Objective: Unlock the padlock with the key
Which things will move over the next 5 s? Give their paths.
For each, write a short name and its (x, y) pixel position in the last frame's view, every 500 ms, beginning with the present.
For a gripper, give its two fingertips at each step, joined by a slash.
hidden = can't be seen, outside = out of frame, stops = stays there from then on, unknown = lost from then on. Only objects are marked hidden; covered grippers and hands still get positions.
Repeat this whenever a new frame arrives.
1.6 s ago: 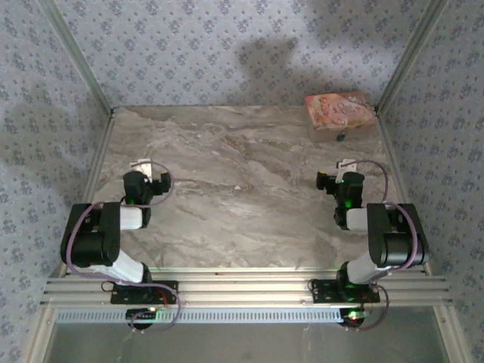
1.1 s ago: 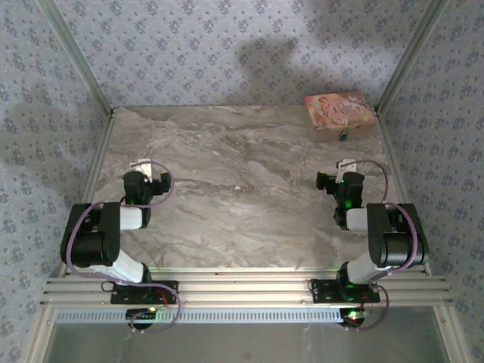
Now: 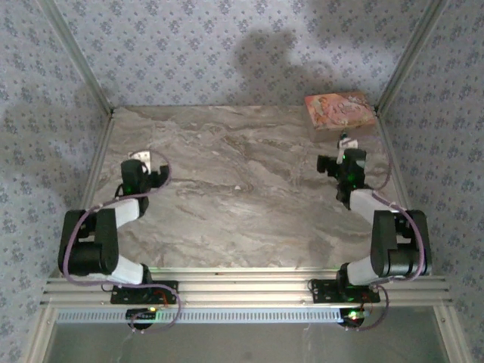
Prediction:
pink illustrated tin box: (340, 116) (332, 119) (324, 123) (316, 126) (265, 150) (265, 150) (265, 150) (259, 144) (253, 145) stops
small blue padlock: (343, 136) (333, 140) (322, 144) (311, 148) (265, 172) (265, 172) (265, 172) (258, 166) (251, 168) stops
robot's left gripper: (138, 168)/(163, 166) (175, 162)/(193, 161) (202, 173)/(219, 174) (194, 176)/(212, 176) (173, 173)/(192, 168) (193, 177)/(207, 171) (230, 158)/(239, 155) (227, 152)/(234, 148) (196, 146)/(208, 141) (170, 142)/(181, 137) (165, 136)/(175, 132)
robot's right gripper: (324, 157)/(350, 158) (311, 110)/(335, 113) (300, 123)/(321, 125) (272, 139)/(290, 134) (222, 166)/(241, 159) (262, 144)/(282, 146) (286, 149)/(299, 154) (279, 145)/(289, 148) (271, 146)/(283, 149) (276, 138)/(290, 141) (273, 152)/(287, 154)

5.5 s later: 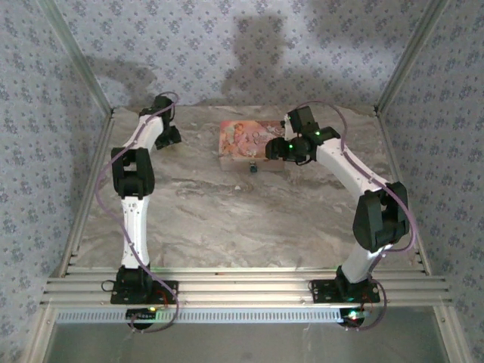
small silver key: hidden hidden (188, 178) (200, 171) (213, 169) (214, 169) (212, 169) (211, 170) stops
robot's left gripper: (164, 147)/(174, 143) (168, 148)/(169, 148) (185, 174)/(185, 174) (204, 167)/(204, 167) (213, 165)/(213, 165) (214, 166)/(214, 166) (208, 166)/(208, 166) (207, 167)/(207, 167) (207, 167)/(207, 167) (207, 167)/(207, 167) (205, 172)/(207, 171)
robot's right gripper: (269, 154)/(283, 155) (267, 159)/(282, 160) (261, 172)/(275, 174) (241, 178)/(251, 180) (225, 173)/(230, 174) (214, 175)/(217, 176) (217, 170)/(224, 172) (213, 176)/(218, 177) (212, 175)/(216, 176) (210, 176)/(212, 176) (216, 175)/(216, 175)

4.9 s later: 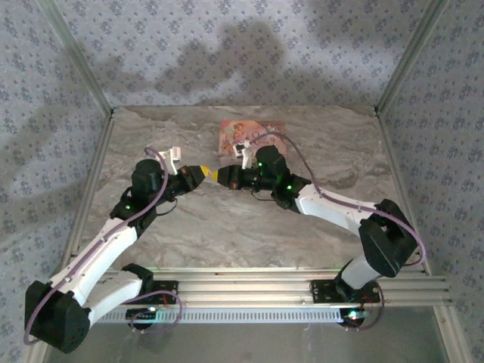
small silver key: (209, 173) (230, 175) (239, 189) (235, 200) (233, 202) (232, 200) (229, 197) (222, 189) (225, 191) (229, 188) (230, 185)
robot's left gripper: (205, 170)/(206, 170) (200, 184)/(208, 183) (209, 187)/(216, 196) (223, 190)/(226, 197) (229, 192)/(230, 201) (233, 203)/(233, 204) (227, 197)/(227, 197) (216, 189)/(216, 189) (223, 194)/(223, 194) (227, 189)/(227, 189) (228, 187)/(228, 187)
robot's right gripper: (214, 175)/(214, 175) (234, 178)/(234, 178) (244, 191)/(244, 191) (242, 202)/(242, 202) (238, 204)/(238, 204) (238, 203)/(238, 203) (234, 190)/(240, 184) (231, 177)/(243, 175) (225, 175)/(239, 177) (236, 172)/(248, 175) (226, 175)/(233, 177)

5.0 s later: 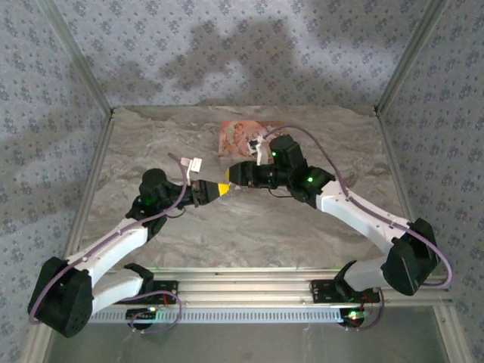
small silver key: (230, 185) (229, 185) (228, 185) (229, 174) (233, 172) (234, 172) (235, 173) (235, 174) (234, 175) (226, 183) (221, 196)
robot's left gripper: (228, 187)/(228, 187) (227, 186)/(227, 186) (226, 185)/(226, 185) (220, 180)/(222, 180) (229, 177)/(230, 179) (233, 172)/(233, 174) (234, 173)/(234, 175) (235, 173)/(235, 174) (234, 174)/(234, 174) (223, 185)/(223, 185) (218, 196)/(219, 196)
robot's right gripper: (226, 175)/(233, 177) (223, 176)/(225, 176) (223, 175)/(223, 175) (226, 169)/(226, 169) (232, 165)/(232, 165) (231, 165)/(231, 165) (231, 165)/(231, 165) (231, 165)/(231, 165) (231, 163)/(234, 162) (248, 162)/(263, 163) (244, 175)/(258, 176)

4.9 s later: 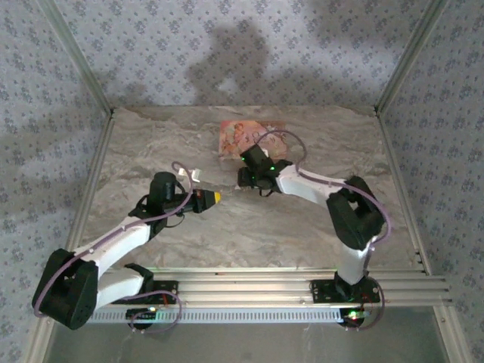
pink illustrated tin box: (253, 145) (253, 145) (253, 144) (253, 143) (251, 149) (241, 159) (235, 165) (238, 168) (242, 168) stops
small silver key: (221, 196) (221, 196) (221, 197) (221, 197) (222, 203) (226, 202) (228, 197) (234, 189) (239, 187) stops
robot's left gripper: (219, 196)/(219, 196) (218, 196)/(218, 196) (218, 198)/(218, 198) (218, 198)/(218, 198) (219, 203)/(219, 203) (223, 208)/(223, 208) (225, 199)/(225, 199) (232, 194)/(233, 194) (236, 191)/(236, 191) stops
robot's right gripper: (244, 178)/(259, 178) (247, 170)/(260, 171) (247, 166)/(259, 167) (251, 165)/(256, 166) (248, 172)/(252, 172) (240, 178)/(243, 179) (241, 180)/(244, 181) stops

